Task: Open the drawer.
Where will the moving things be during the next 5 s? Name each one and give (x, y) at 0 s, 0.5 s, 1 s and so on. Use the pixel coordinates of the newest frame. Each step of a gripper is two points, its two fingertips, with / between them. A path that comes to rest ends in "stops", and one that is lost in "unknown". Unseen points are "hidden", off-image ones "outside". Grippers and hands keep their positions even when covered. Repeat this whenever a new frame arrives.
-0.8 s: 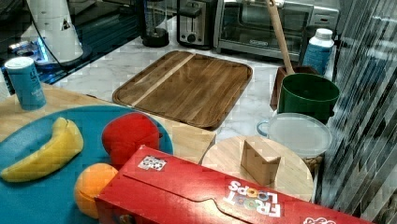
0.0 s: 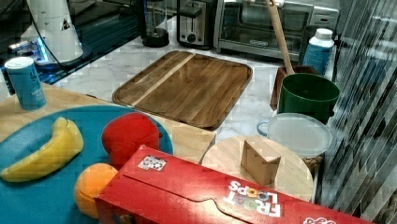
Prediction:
black two-finger robot gripper: outside outside (144, 52)/(169, 39) (135, 64)/(161, 48) (130, 78)/(156, 62) (125, 92)/(151, 75) (119, 106)/(146, 88) (128, 106)/(152, 88) (136, 107)/(158, 88) (132, 106)/(154, 87) (127, 105)/(149, 86)

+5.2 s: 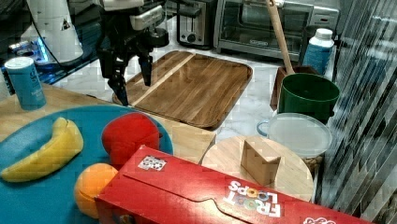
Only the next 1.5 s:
black two-finger robot gripper: (125, 105)/(148, 86) (145, 97)/(166, 80) (165, 88)/(184, 74) (181, 82)/(198, 69)

